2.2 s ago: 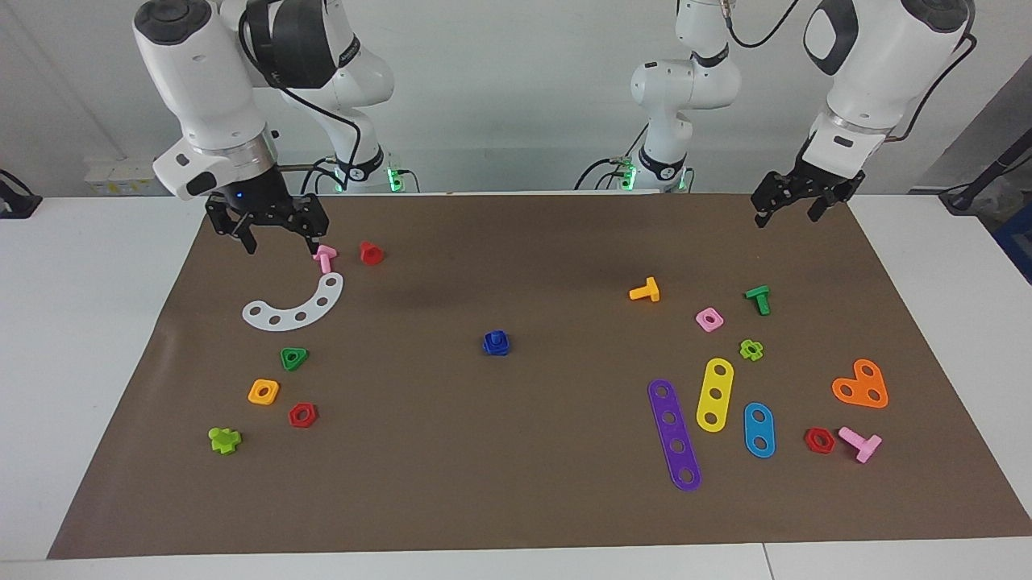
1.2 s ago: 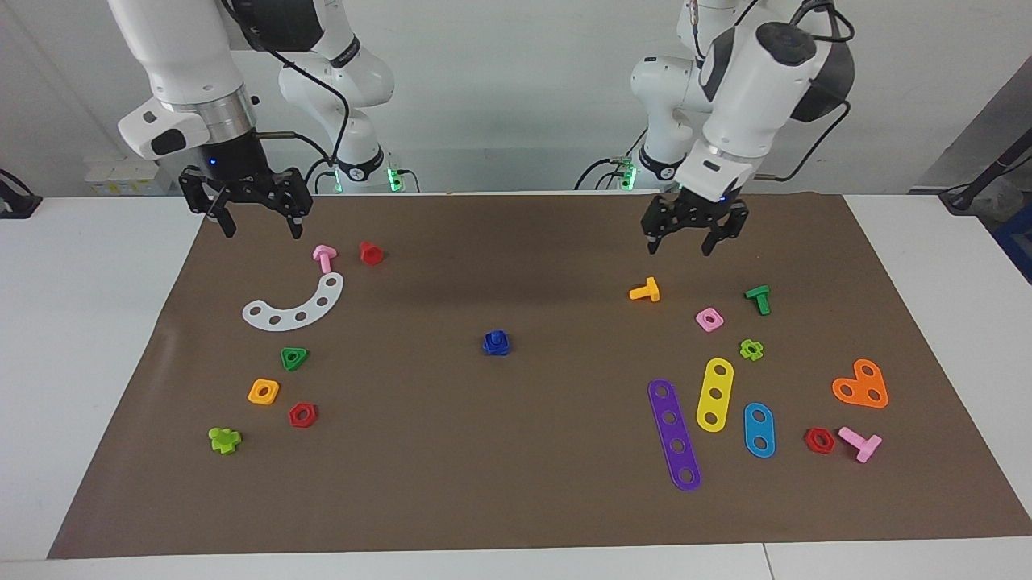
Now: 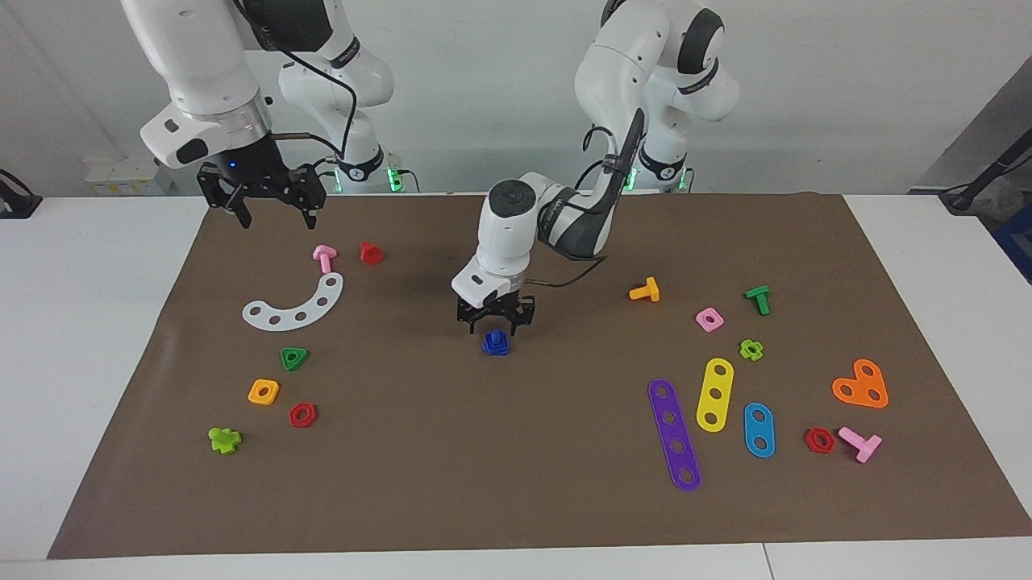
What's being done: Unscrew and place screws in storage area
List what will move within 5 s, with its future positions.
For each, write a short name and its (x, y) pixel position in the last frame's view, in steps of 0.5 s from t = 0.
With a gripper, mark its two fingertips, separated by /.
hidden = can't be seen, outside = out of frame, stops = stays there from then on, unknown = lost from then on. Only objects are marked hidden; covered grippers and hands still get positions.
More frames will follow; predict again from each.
blue square nut: (497, 340) (497, 340) (497, 339) (522, 341) (610, 356) (666, 356) stops
blue triangular-head screw: (497, 345) (497, 345) (497, 345) (500, 346) (500, 346) (500, 346) (500, 346) (500, 346) (500, 346) (497, 346) (449, 339)
robot's left gripper: (472, 331)/(509, 333) (481, 338)/(508, 339) (484, 339)/(506, 340) (494, 331)/(518, 330) (600, 356)/(623, 351) (667, 350)/(689, 348) (673, 348)/(717, 344) (783, 311)/(825, 306) (796, 269)/(843, 265) (794, 247)/(846, 246) (789, 244)/(841, 243)
robot's right gripper: (249, 223)/(310, 224) (264, 222)/(323, 221) (266, 222)/(325, 220) (265, 222)/(325, 220) (267, 221)/(326, 220) (309, 241)/(366, 238) (393, 301)/(445, 296) (463, 338)/(509, 332) (475, 348)/(510, 344) (489, 347)/(500, 346) (451, 335)/(460, 335)

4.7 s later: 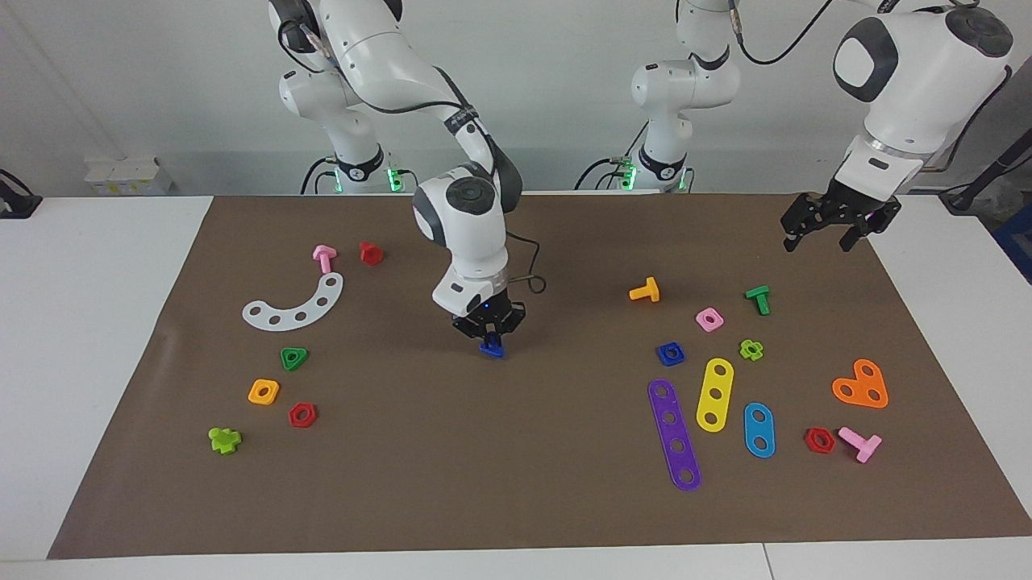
blue triangular-head screw: (492, 346) (425, 334) (372, 339) (349, 346) stops
robot's left gripper: (793, 247)/(845, 246) (789, 243)/(841, 242) (791, 239)/(845, 238) (802, 232)/(859, 231) (817, 230)/(872, 227) stops
robot's right gripper: (488, 346)/(497, 345) (417, 331)/(427, 331) (361, 336)/(371, 336) (341, 344)/(351, 344) (324, 344)/(353, 345) (287, 320)/(339, 323) (257, 273)/(316, 276) (269, 234)/(328, 237) (268, 233)/(327, 235) (272, 218)/(330, 220) (270, 221)/(329, 222)

